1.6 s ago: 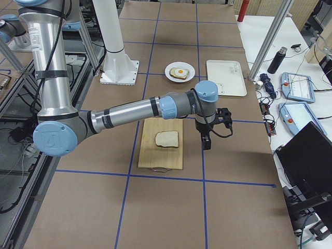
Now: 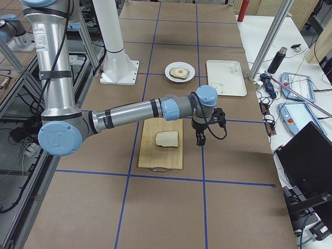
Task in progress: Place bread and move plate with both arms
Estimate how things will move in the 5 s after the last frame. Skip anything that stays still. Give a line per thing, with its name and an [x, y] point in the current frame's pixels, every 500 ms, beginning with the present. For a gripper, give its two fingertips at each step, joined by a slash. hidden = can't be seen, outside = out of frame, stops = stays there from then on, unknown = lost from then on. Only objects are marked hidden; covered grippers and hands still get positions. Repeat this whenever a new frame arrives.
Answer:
robot's right gripper: [195, 129]/[199, 144] [191, 122]/[196, 136] [186, 118]/[188, 132] [179, 127]/[180, 141] [176, 133]/[177, 145] [175, 136]/[175, 147] [174, 141]/[174, 149] [174, 143]/[174, 149] [174, 144]/[174, 150] [174, 146]/[174, 147] [174, 142]/[174, 143]

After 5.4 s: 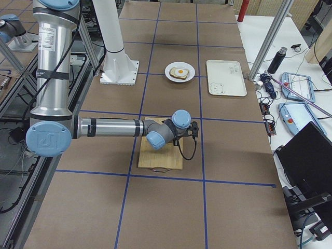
robot's left gripper: [191, 1]/[191, 4] [191, 1]/[191, 4] [191, 1]/[191, 4] [191, 1]/[191, 5] [190, 2]/[190, 5] [190, 2]/[190, 5] [190, 2]/[190, 5] [190, 2]/[190, 5] [190, 2]/[190, 5] [189, 7]/[189, 9] [190, 17]/[190, 17]
robot's right gripper: [175, 136]/[175, 137] [183, 116]/[183, 117] [190, 88]/[190, 89] [184, 69]/[184, 70] [180, 65]/[180, 65] [179, 68]/[179, 68] [181, 71]/[181, 72] [183, 73]/[183, 73] [185, 71]/[183, 76] [196, 74]/[191, 85] [208, 88]/[207, 100]

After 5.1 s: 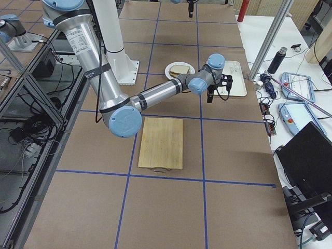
plain bread slice: [179, 70] [179, 70] [179, 70] [179, 70] [179, 70] [179, 70] [179, 70] [179, 70] [181, 69] [183, 67] [190, 66]
round white plate: [180, 72] [180, 72] [180, 72] [180, 72] [180, 72] [180, 72] [180, 72] [180, 72] [181, 71] [183, 70] [190, 68]
robot's left gripper: [190, 19]/[191, 19] [190, 35]/[192, 35] [184, 47]/[188, 44] [178, 55]/[182, 51] [173, 60]/[177, 57] [173, 64]/[176, 62] [173, 65]/[176, 64] [173, 67]/[175, 66] [173, 67]/[174, 67] [174, 66]/[174, 66] [182, 62]/[182, 61]
robot's right gripper: [210, 89]/[209, 102] [212, 97]/[213, 110] [208, 100]/[208, 114] [207, 100]/[206, 114] stops

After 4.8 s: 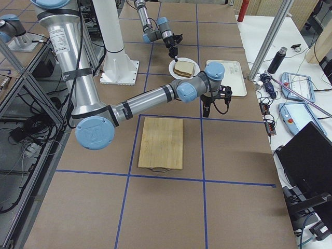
plain bread slice: [184, 66] [199, 65] [216, 65] [230, 66] stops
round white plate: [184, 69] [198, 67] [215, 67] [228, 68] stops
robot's left gripper: [177, 63]/[177, 63] [191, 62]/[192, 62] [207, 65]/[208, 65] [217, 66]/[217, 66] [218, 66]/[218, 66] [214, 68]/[220, 63] [208, 61]/[214, 57] [205, 51]/[211, 50] [206, 35]/[208, 38] [204, 15]/[202, 20] [197, 5]/[195, 11]
robot's right gripper: [206, 102]/[205, 116] [205, 102]/[205, 116] [205, 101]/[205, 115] [205, 101]/[205, 115] [206, 100]/[205, 114] [205, 100]/[205, 114] [205, 98]/[205, 112] [208, 99]/[207, 113] [209, 100]/[209, 115] [211, 105]/[211, 120] [210, 114]/[211, 129]

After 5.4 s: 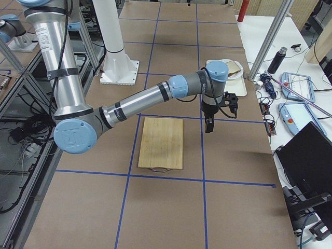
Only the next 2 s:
robot's left gripper: [191, 2]/[189, 7] [185, 5]/[183, 9] [184, 6]/[182, 9] stops
robot's right gripper: [207, 116]/[208, 132] [203, 122]/[204, 138] [199, 126]/[200, 142] [198, 128]/[198, 144] [193, 131]/[192, 147]

